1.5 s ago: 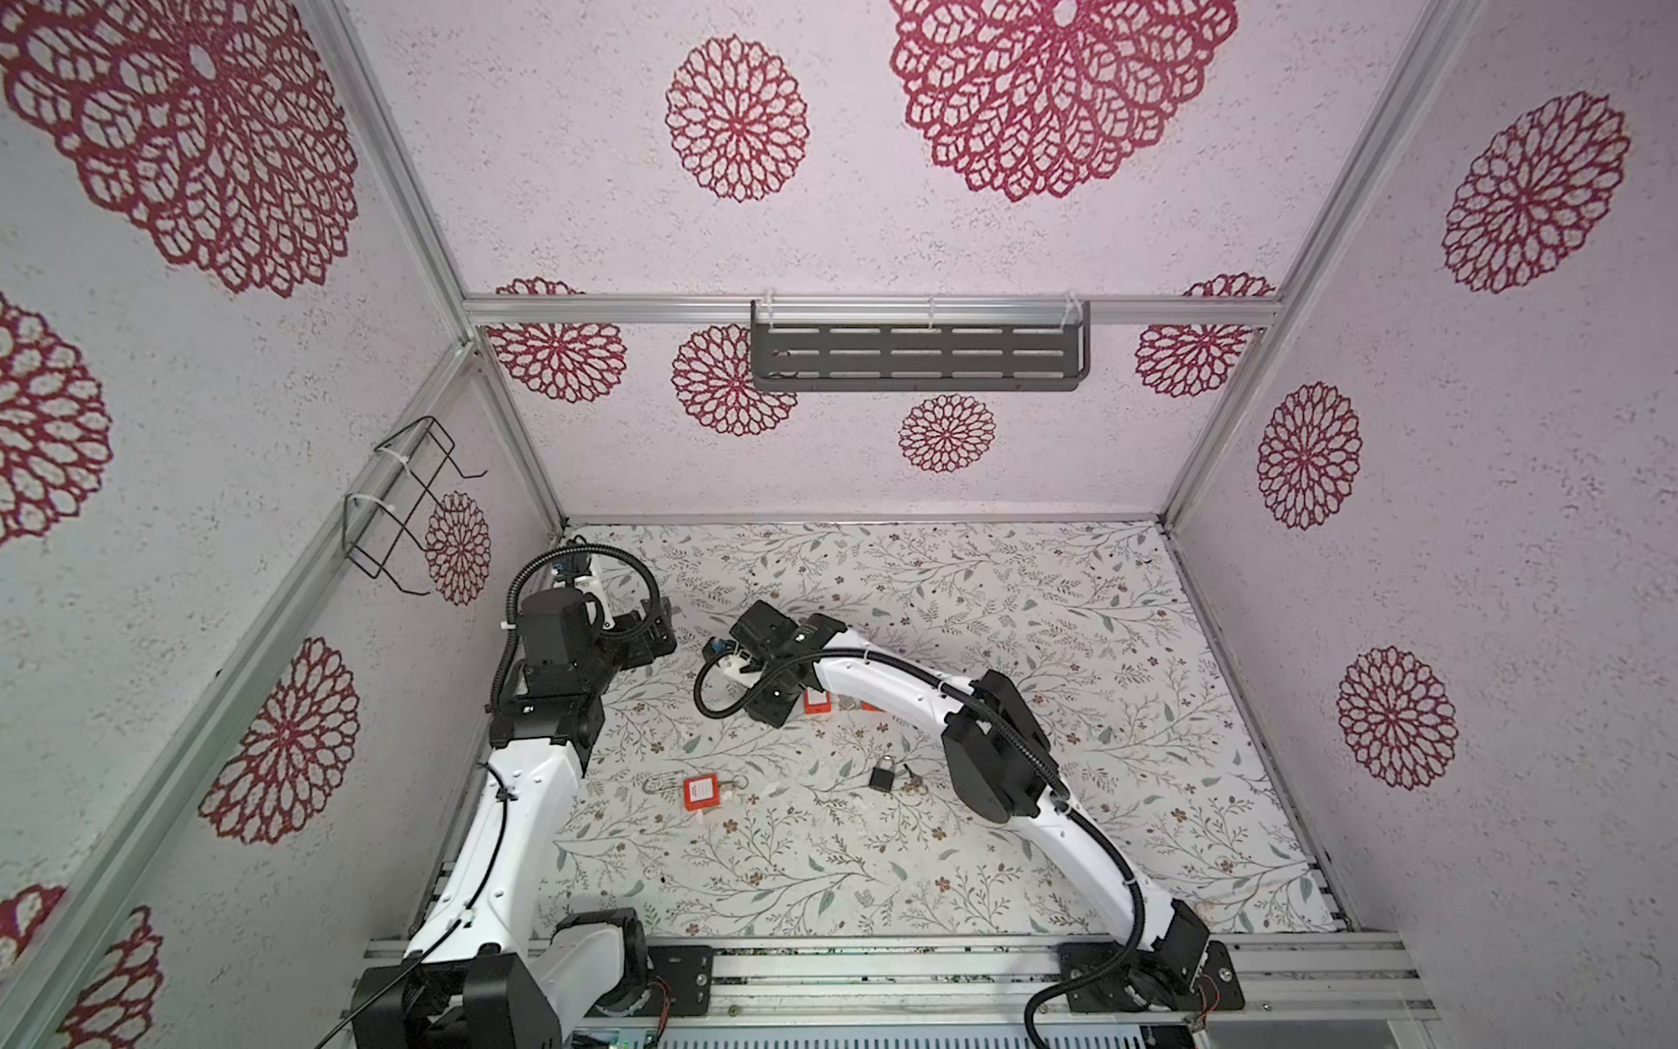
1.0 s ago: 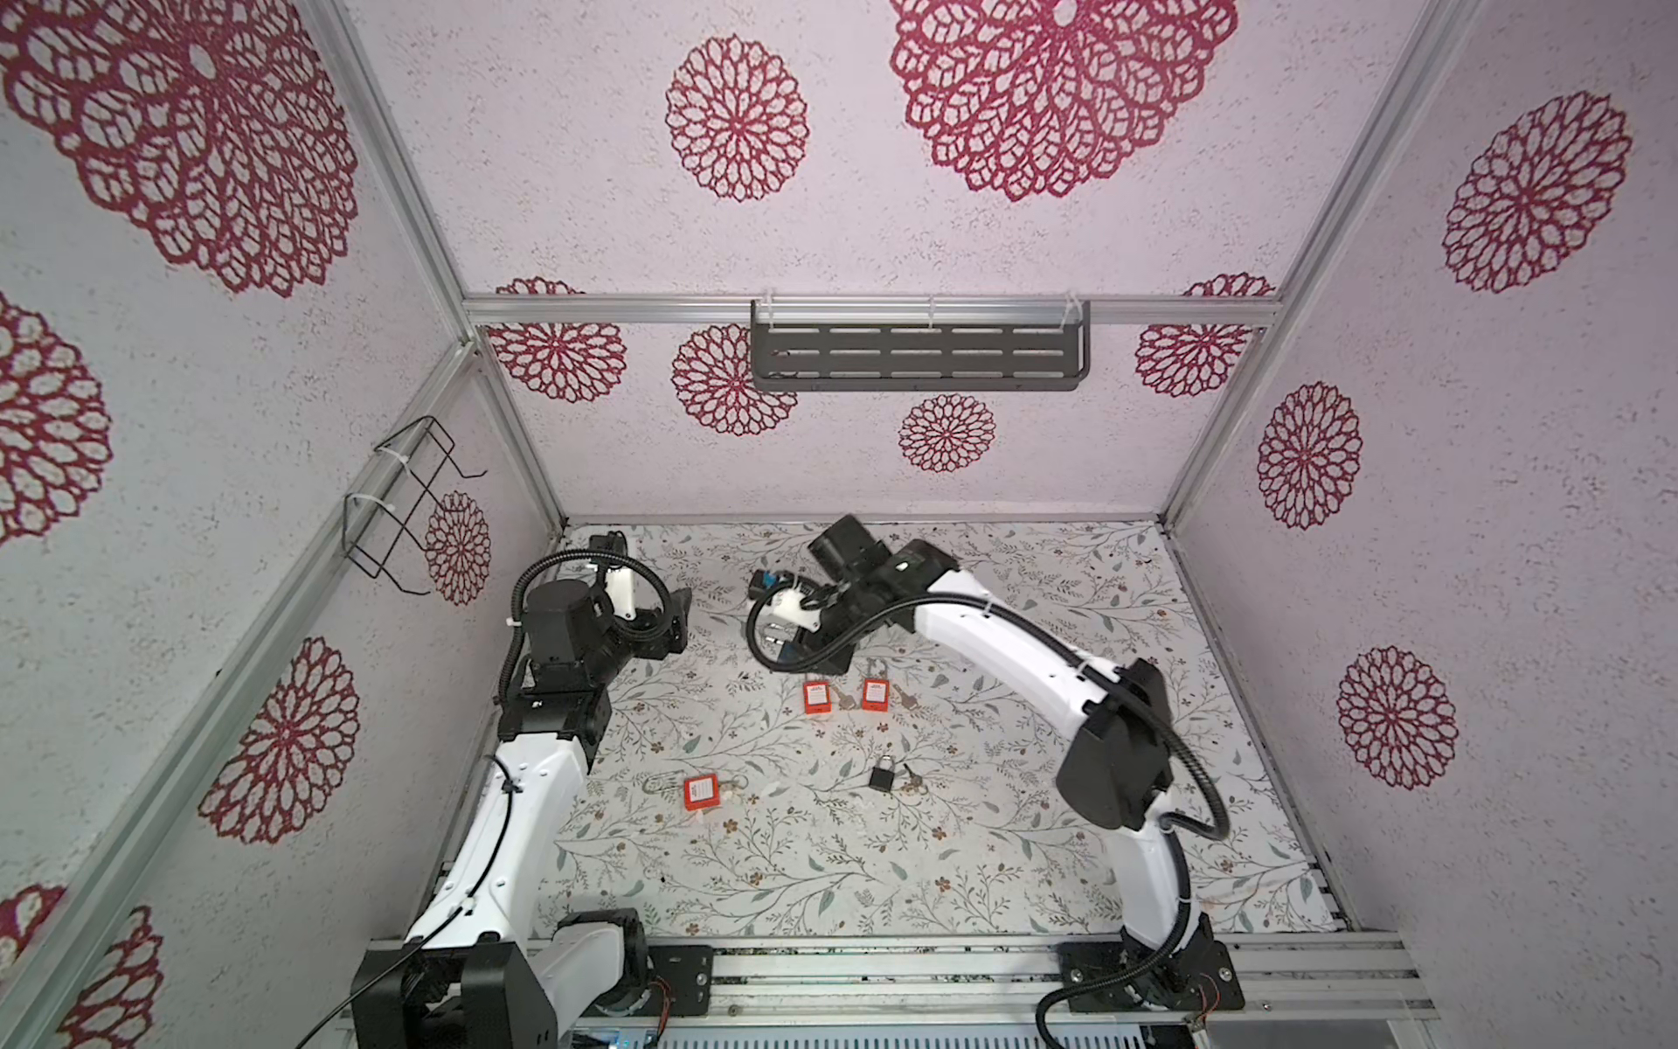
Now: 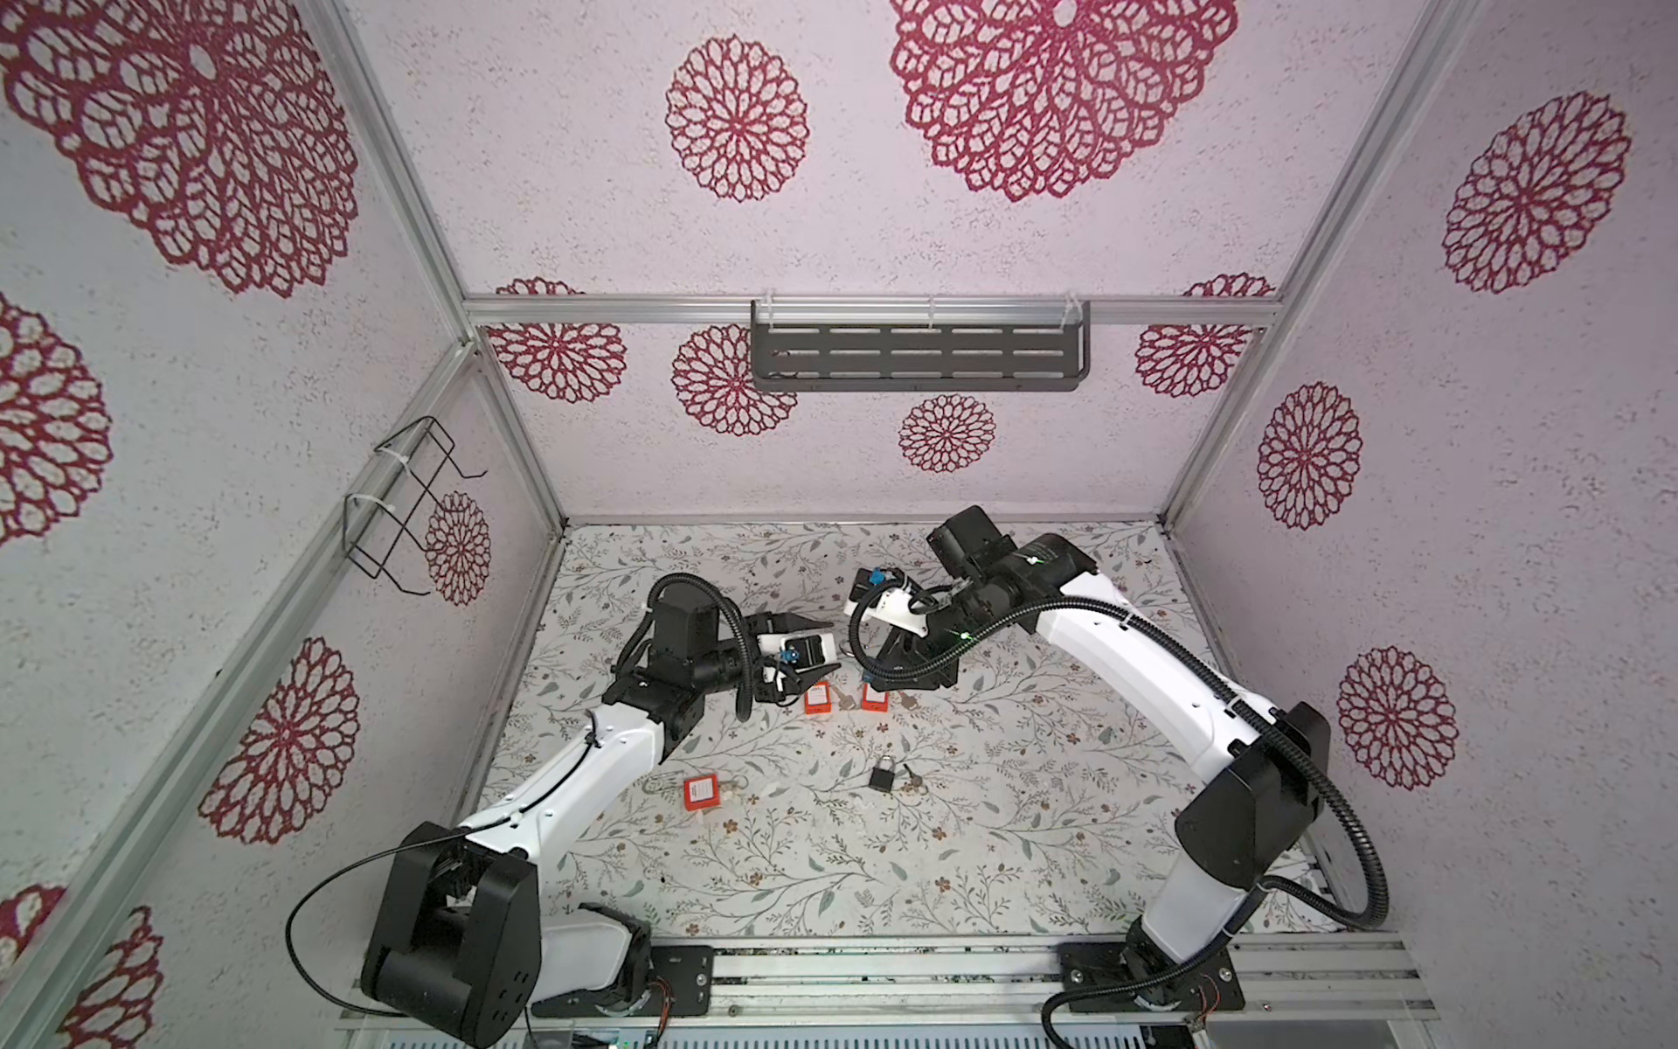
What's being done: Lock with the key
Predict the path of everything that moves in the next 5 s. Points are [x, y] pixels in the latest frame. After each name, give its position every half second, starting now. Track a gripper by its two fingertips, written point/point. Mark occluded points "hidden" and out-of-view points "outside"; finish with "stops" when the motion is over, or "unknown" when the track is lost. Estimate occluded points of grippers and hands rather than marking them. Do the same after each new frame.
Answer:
robot's left gripper: [831, 625]/[838, 664] [839, 640]/[842, 664] [844, 651]/[844, 671] [844, 656]/[843, 673] [842, 668]/[842, 676] [838, 675]/[838, 680] [837, 678]/[838, 684] [842, 686]/[842, 691] stops

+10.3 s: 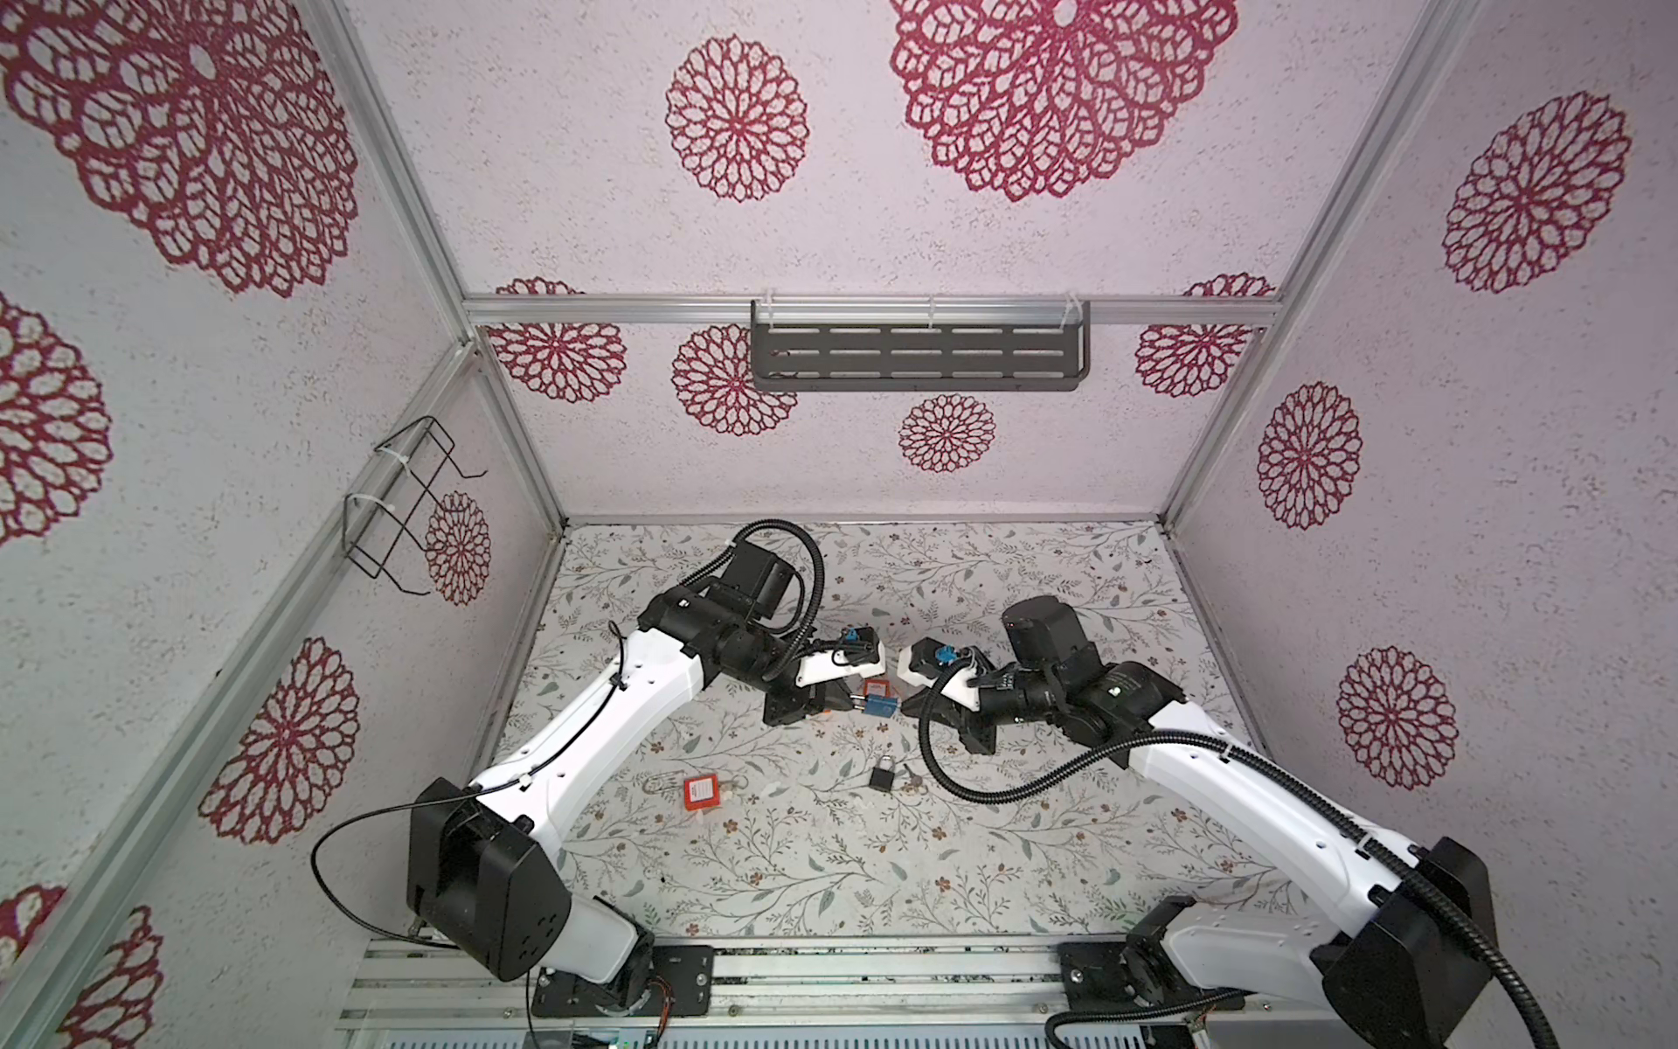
blue padlock: [878, 705] [876, 711] [852, 726] [813, 766] stops
robot's left gripper: [851, 702]/[851, 706] [847, 707]/[847, 711] [826, 720]/[826, 725] [790, 760]/[790, 764] [786, 765]/[785, 769] [797, 775]/[796, 778] [800, 769]/[799, 776] [805, 756]/[804, 766] [811, 741]/[811, 756] [757, 658]/[771, 680] [658, 612]/[712, 628]
robot's right gripper: [905, 709]/[905, 708] [918, 720]/[918, 719] [938, 737]/[938, 736] [951, 746]/[951, 745] [953, 753]/[953, 753] [951, 757]/[951, 756] [948, 757]/[949, 757] [946, 760]/[946, 760] [942, 765]/[942, 765] [899, 756]/[900, 755] [860, 753]/[860, 753]

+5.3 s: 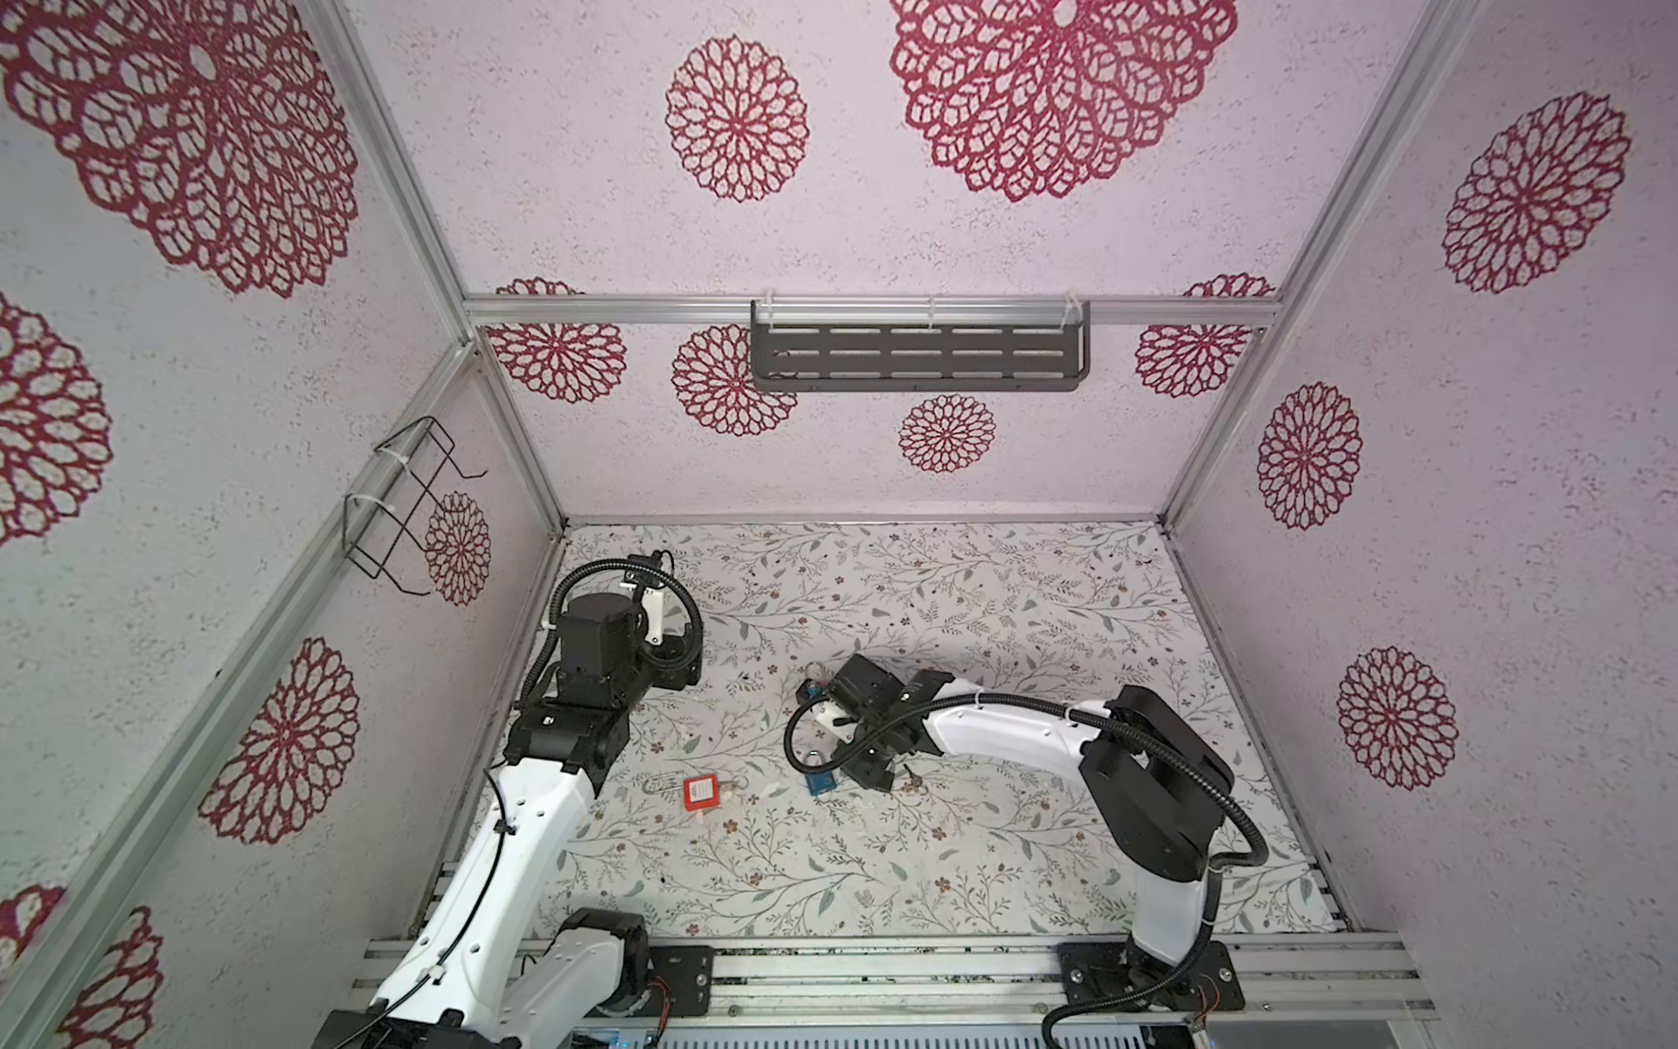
red padlock: [697, 789] [697, 789] [697, 789] [697, 789] [697, 789] [697, 789] [697, 789] [696, 789] [703, 781] [763, 742] [849, 690]
robot's left gripper: [642, 618]/[700, 626] [640, 624]/[699, 630] [623, 637]/[690, 637] [569, 657]/[636, 629] [567, 669]/[622, 628] [570, 672]/[625, 630] [573, 676]/[627, 635] [574, 678]/[628, 638] [583, 669]/[633, 634] [662, 618]/[700, 619] [751, 635]/[768, 662]
robot's right gripper: [850, 757]/[850, 757] [847, 769]/[848, 768] [841, 779]/[852, 760] [778, 744]/[786, 711] [728, 772]/[726, 731] [710, 798]/[703, 757] [711, 812]/[703, 770] [706, 806]/[701, 775] [707, 800]/[704, 776] [785, 723]/[784, 696] [851, 706]/[851, 676]

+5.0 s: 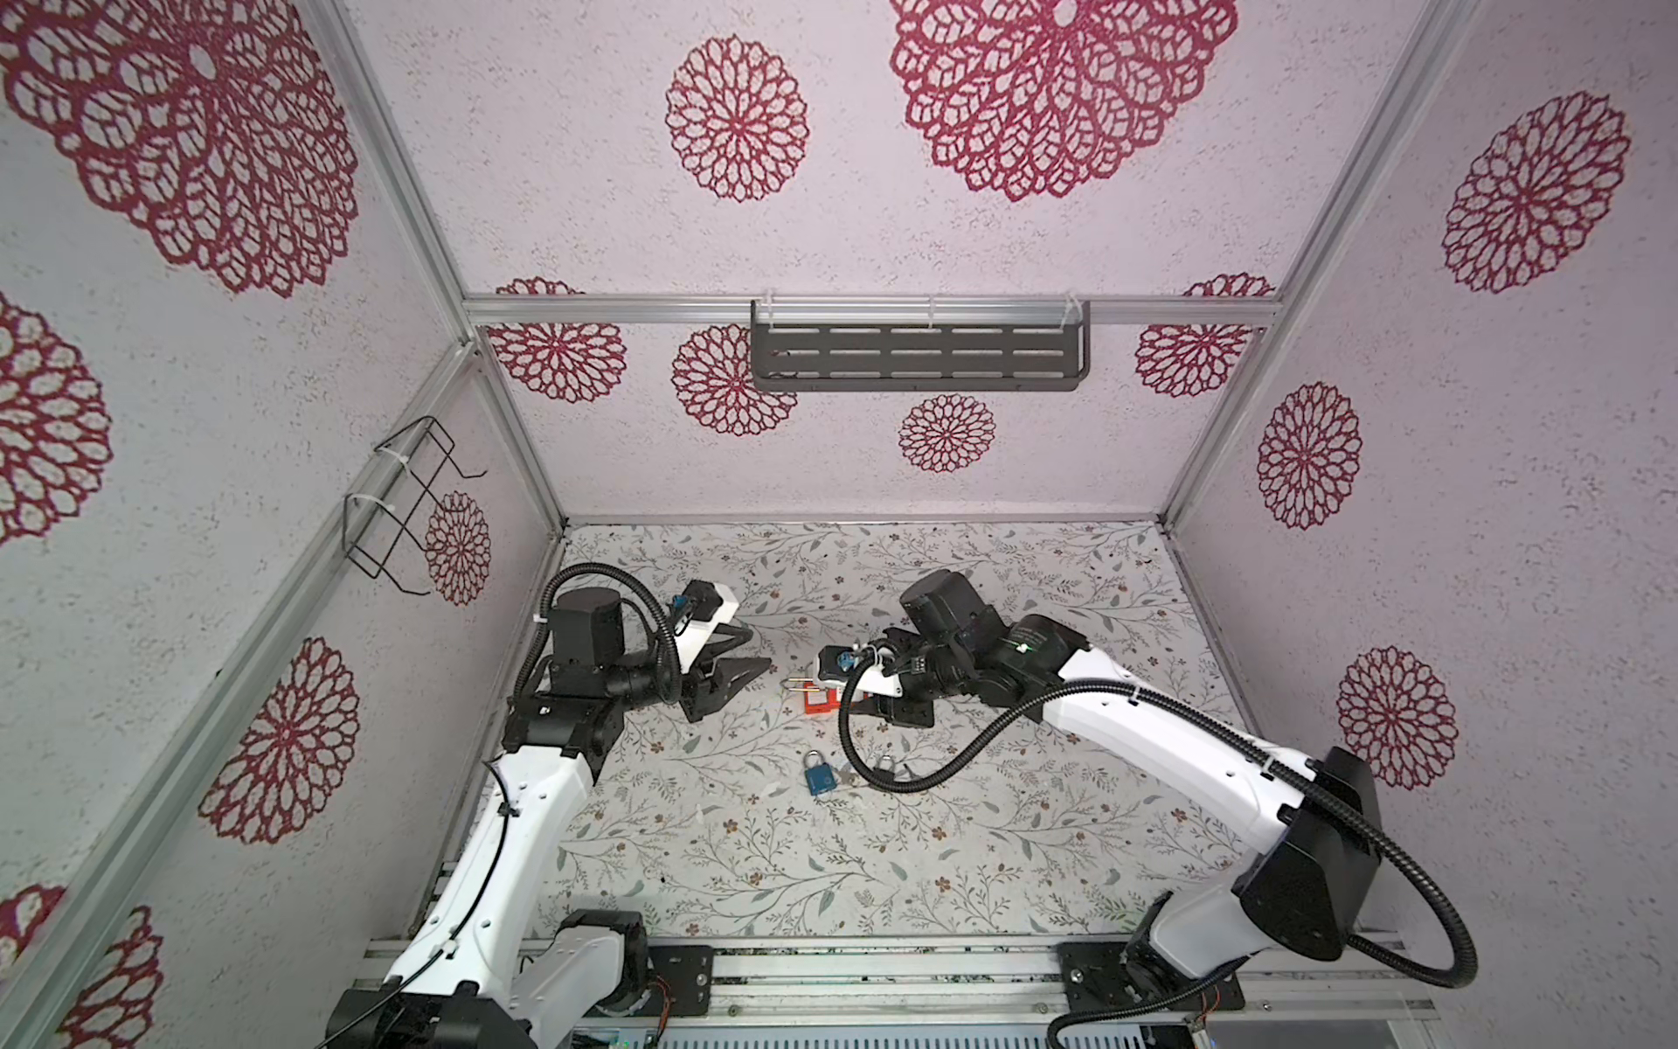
robot's left gripper: [751, 635]/[768, 662] [774, 654]/[786, 689] [787, 670]/[794, 694] [793, 676]/[796, 685] [799, 681]/[800, 684] [804, 683]/[804, 685] [817, 684]/[817, 687] [822, 690]/[822, 692] stops
robot's right gripper: [851, 706]/[851, 676] [855, 702]/[855, 672] [854, 700]/[855, 670] [854, 698]/[855, 668] [857, 696]/[858, 646] [886, 698]/[887, 651] [879, 700]/[878, 669] [880, 702]/[879, 684] stops

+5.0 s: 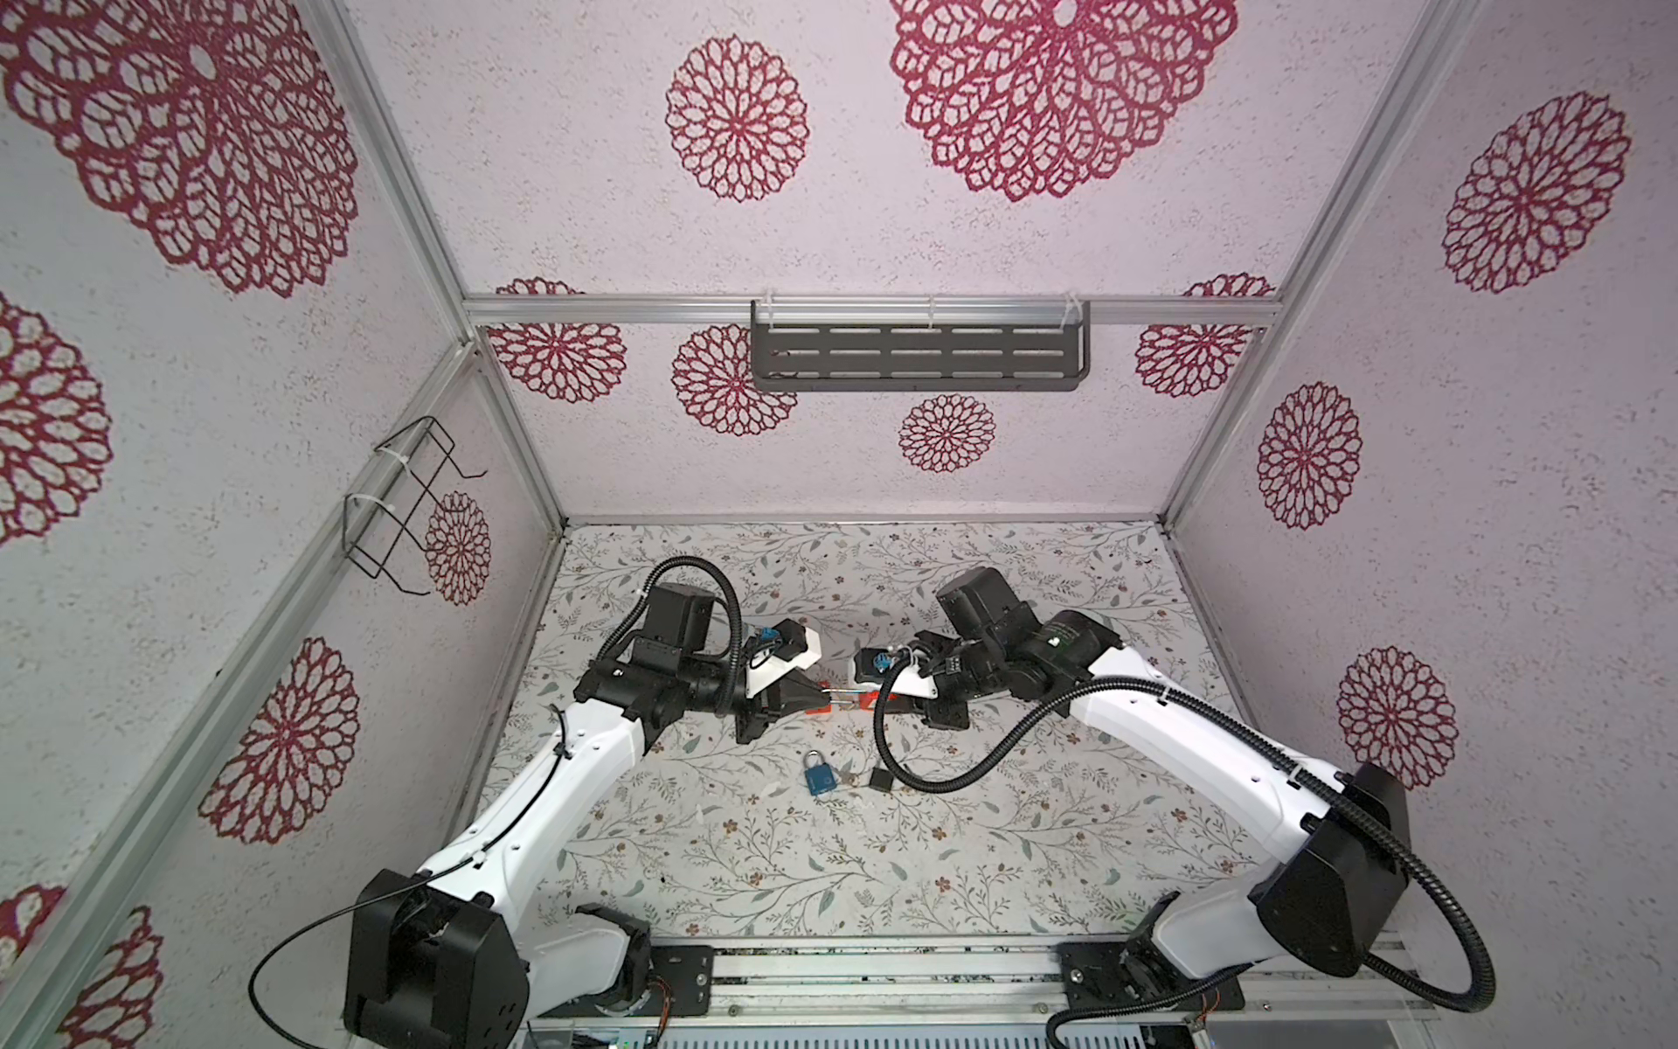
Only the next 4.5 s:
robot's right gripper: [881, 709]/[880, 692] [870, 713]/[868, 696] [865, 711]/[863, 695] [860, 710]/[856, 650] [915, 704]/[917, 654] [932, 697]/[934, 666] [916, 696]/[916, 671] stops

